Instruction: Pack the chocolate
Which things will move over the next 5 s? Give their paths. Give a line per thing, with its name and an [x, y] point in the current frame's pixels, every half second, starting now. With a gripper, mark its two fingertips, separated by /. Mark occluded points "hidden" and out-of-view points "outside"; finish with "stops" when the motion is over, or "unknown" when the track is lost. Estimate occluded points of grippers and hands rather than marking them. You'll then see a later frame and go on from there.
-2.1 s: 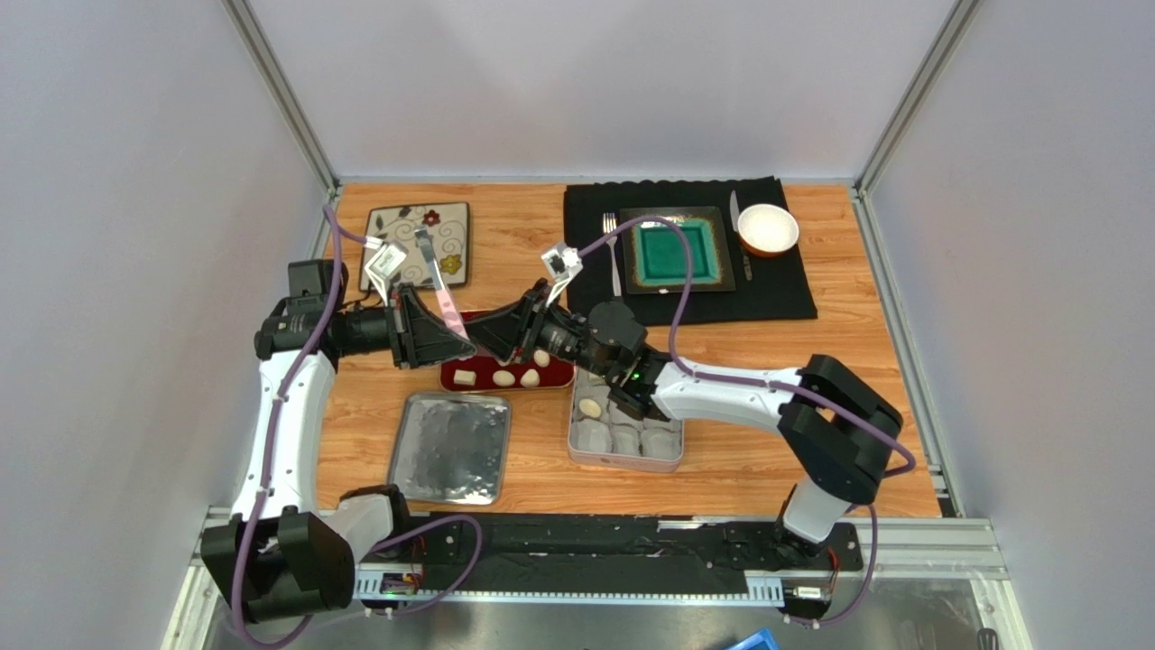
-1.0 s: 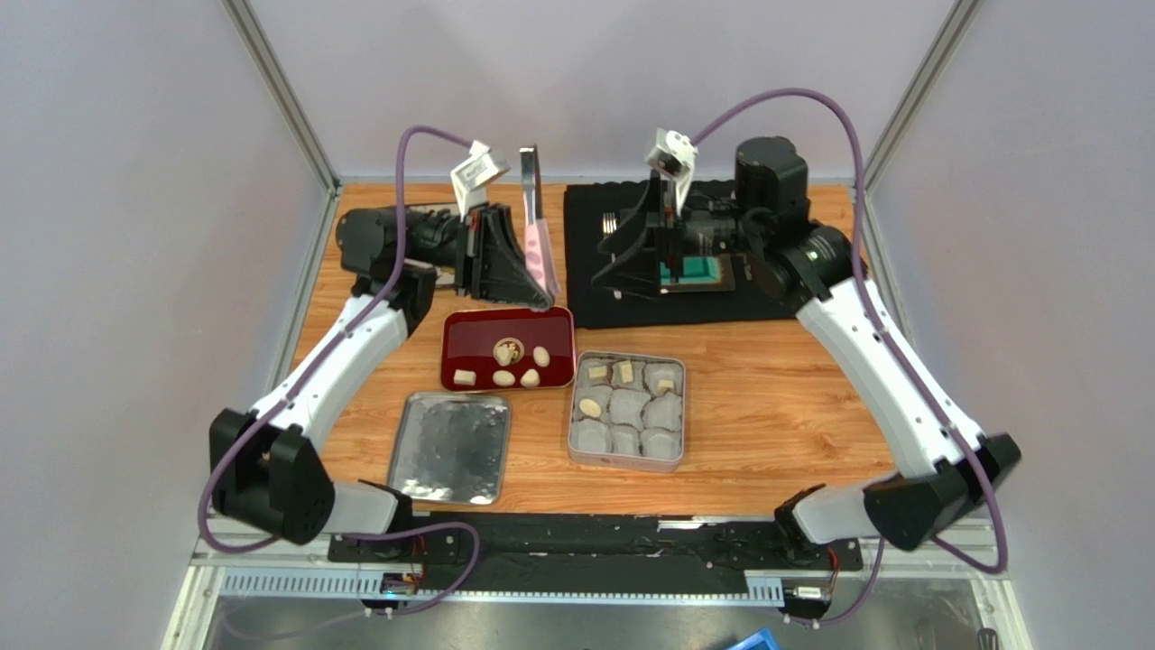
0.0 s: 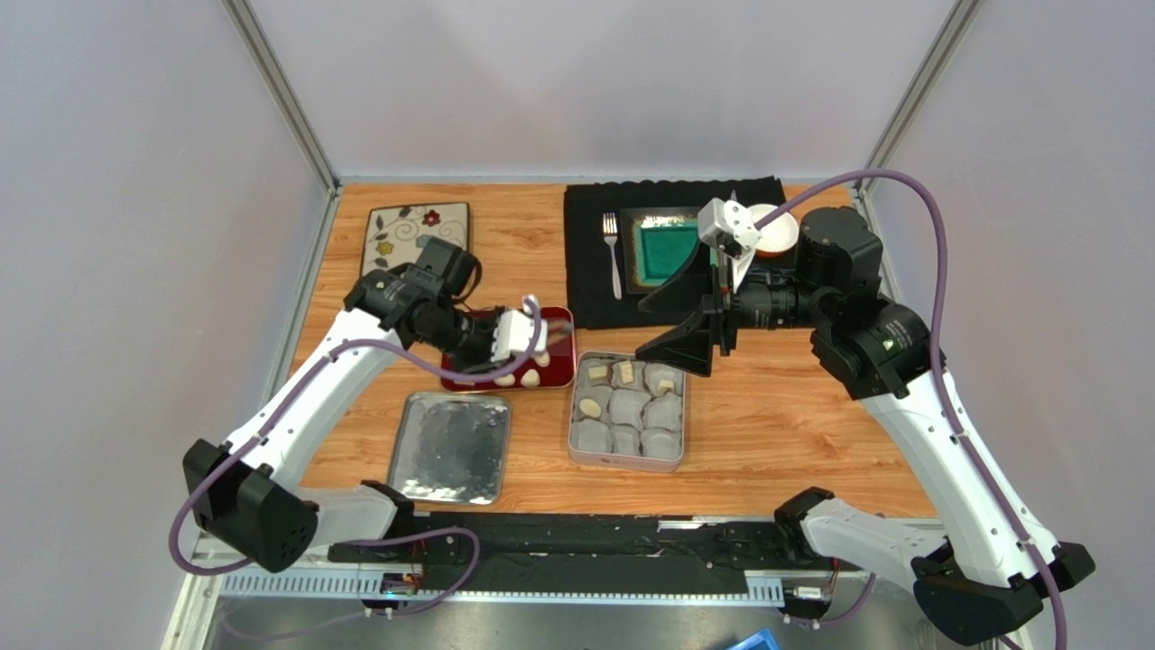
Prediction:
pink-tipped metal tongs: [541, 338] hidden hidden hidden hidden [553, 385] stops
robot's left gripper: [509, 368]/[509, 370] [495, 399]/[494, 401] [494, 401]/[493, 403] [494, 405]/[494, 407] [505, 416]/[505, 417] [509, 420]/[509, 422] [510, 415]/[510, 417] [513, 410]/[513, 412] [516, 408]/[516, 410] stops
robot's right gripper: [636, 353]/[638, 309] [577, 411]/[579, 358] [534, 415]/[548, 363] [521, 411]/[536, 367] [515, 401]/[532, 362] [527, 385]/[539, 360] [536, 386]/[545, 368] [545, 388]/[553, 373] [553, 392]/[561, 376] [560, 393]/[569, 377] [563, 394]/[573, 377]

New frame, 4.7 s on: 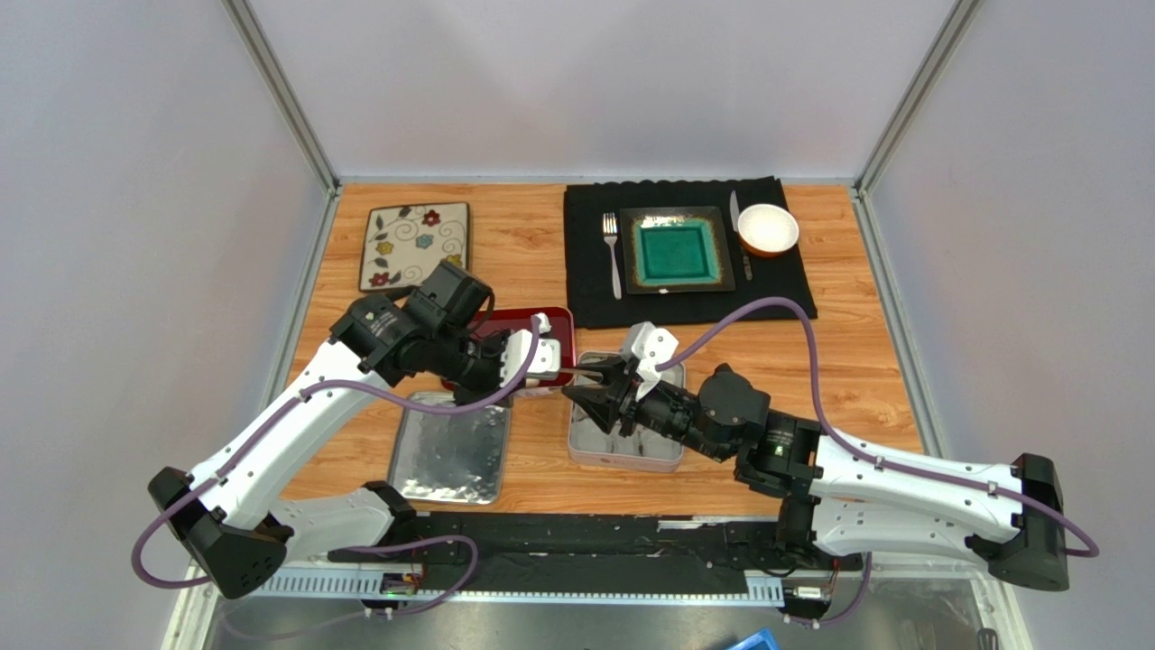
pink-tipped metal tongs: [565, 376] [557, 393] [548, 412] [546, 418] [544, 420] [541, 420] [543, 412] [560, 386] [566, 373] [536, 338] [512, 310]
robot's left gripper: [513, 398]/[513, 400] [509, 419]/[509, 420] [505, 439]/[505, 440] [504, 441]/[503, 443] [501, 444]/[501, 445] [499, 443]/[499, 444] [500, 437]/[500, 439] [493, 380]/[496, 397] [445, 324]/[458, 334] [430, 364]/[435, 365] [399, 373]/[434, 381]
robot's right gripper: [562, 393]/[571, 376] [557, 410]/[572, 380] [543, 436]/[552, 398] [538, 440]/[543, 408] [531, 436]/[536, 407] [529, 431]/[531, 419] [531, 428]/[533, 417] [555, 389]/[559, 381] [565, 380]/[569, 374] [521, 330]/[526, 325] [512, 302]/[518, 299]

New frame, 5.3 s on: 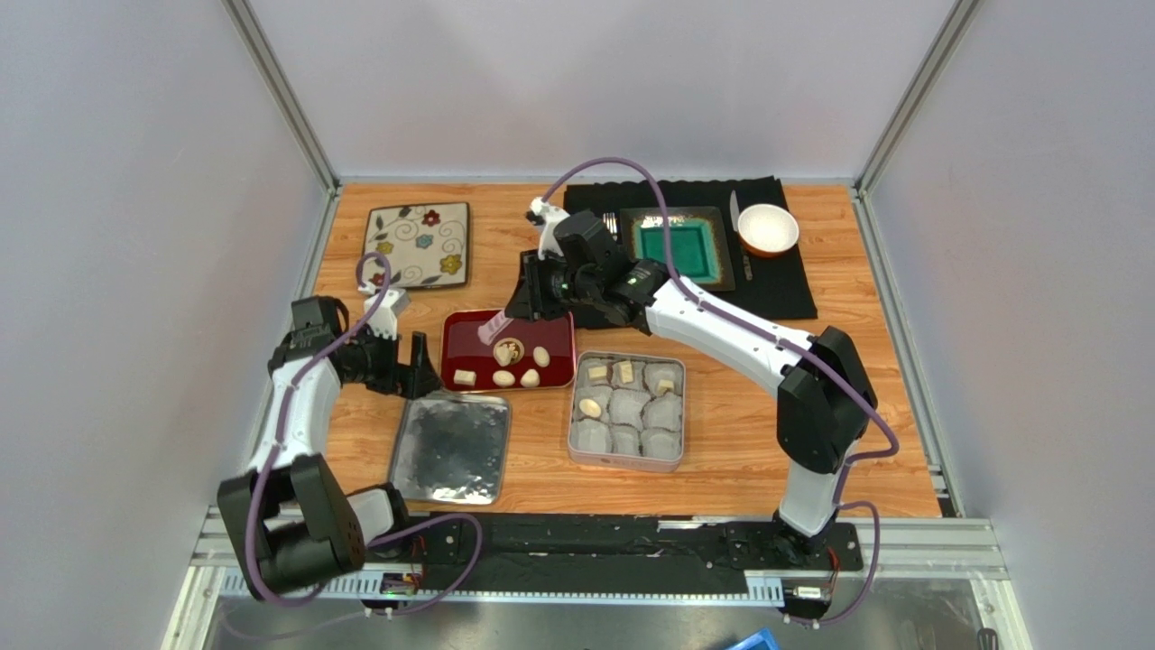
pink-tipped metal tongs: [511, 314] [515, 326] [518, 326] [509, 331] [507, 338] [508, 351] [517, 368] stops
robot's right gripper: [511, 310]/[516, 309] [508, 319]/[515, 317] [509, 312]/[516, 310] [507, 317]/[514, 315] [503, 327]/[514, 324] [496, 327]/[516, 322] [497, 326]/[513, 321] [520, 366]/[544, 356] [494, 351]/[529, 336] [501, 360]/[532, 347] [500, 363]/[528, 351]

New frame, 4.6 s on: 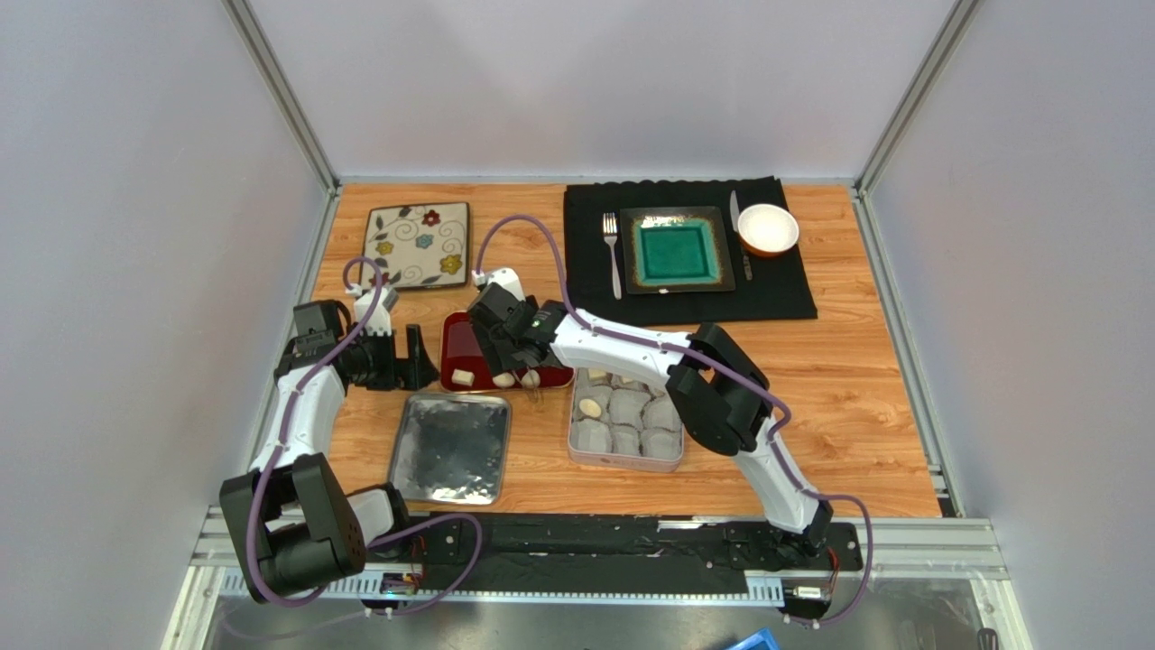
pink-tipped metal tongs: [516, 367] [516, 367] [516, 367] [520, 368] [563, 368] [614, 391] [630, 407] [632, 411] [631, 413] [617, 414] [579, 417]
robot's right gripper: [501, 361]/[530, 349] [502, 364]/[528, 353] [507, 361]/[521, 355] [511, 359]/[525, 353] [539, 346]/[554, 341] [607, 383]/[623, 379] [627, 411]/[643, 407] [622, 413]/[638, 409] [619, 411]/[637, 407] [620, 413]/[638, 409] [608, 412]/[621, 408]

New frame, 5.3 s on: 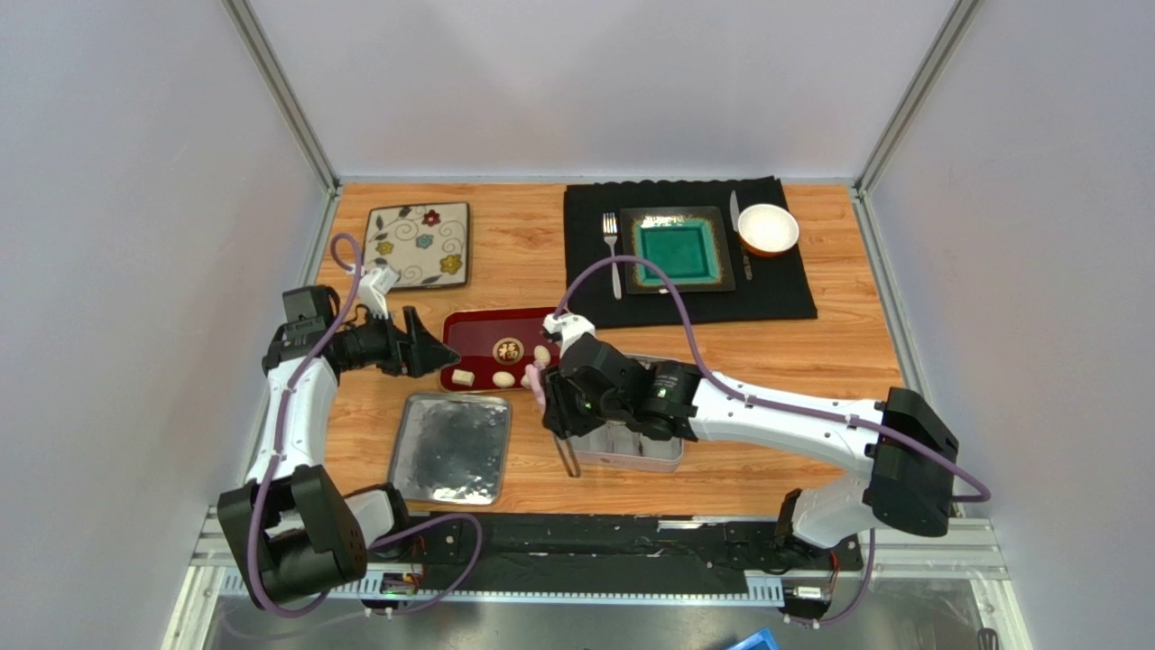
pink-tipped metal tongs: [552, 419] [497, 443] [484, 430] [498, 402] [502, 399] [499, 393] [476, 335] [473, 328] [473, 338] [470, 346] [477, 362]
robot's left gripper: [433, 351]/[458, 355] [467, 353]/[473, 365] [474, 359]/[476, 369] [474, 359]/[476, 365] [475, 365]/[475, 365] [471, 359]/[471, 359] [448, 296]/[448, 296] [448, 295]/[448, 295] [441, 303]/[441, 303] [439, 314]/[439, 314] [444, 329]/[444, 329]
robot's right gripper: [546, 423]/[558, 417] [483, 453]/[490, 449] [474, 423]/[478, 422] [492, 398]/[495, 398] [496, 397]/[499, 397] [494, 376]/[510, 378] [518, 363]/[535, 358] [486, 369]/[500, 361] [461, 352]/[470, 347] [471, 348]/[475, 347] [468, 359]/[471, 359]

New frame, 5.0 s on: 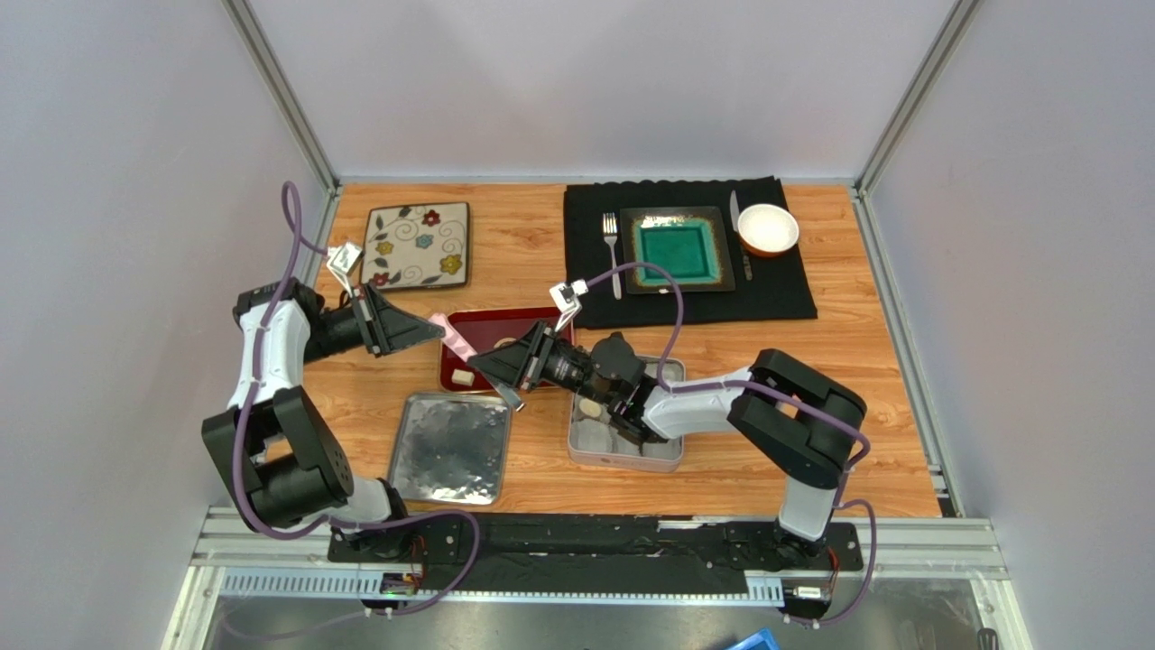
pink-tipped metal tongs: [476, 361] [498, 370] [489, 384] [483, 368] [478, 357] [477, 360] [476, 362] [484, 364] [490, 360] [481, 341] [467, 309]
robot's left gripper: [443, 329]/[443, 329] [456, 351]/[456, 351] [453, 361]/[453, 361] [447, 345]/[447, 345] [443, 334]/[443, 334] [445, 336]/[445, 336] [444, 338]/[444, 338] [447, 347]/[447, 347] [447, 344]/[447, 344] [439, 325]/[439, 325] [428, 294]/[428, 293]
robot's right gripper: [468, 359]/[470, 358] [498, 365]/[501, 365] [533, 329]/[534, 329] [516, 431]/[540, 404] [483, 404]/[506, 375] [470, 392]/[486, 375] [476, 380]/[488, 371] [489, 373]/[498, 366] [514, 360]/[519, 346] [510, 364]/[520, 351] [470, 353]/[481, 341]

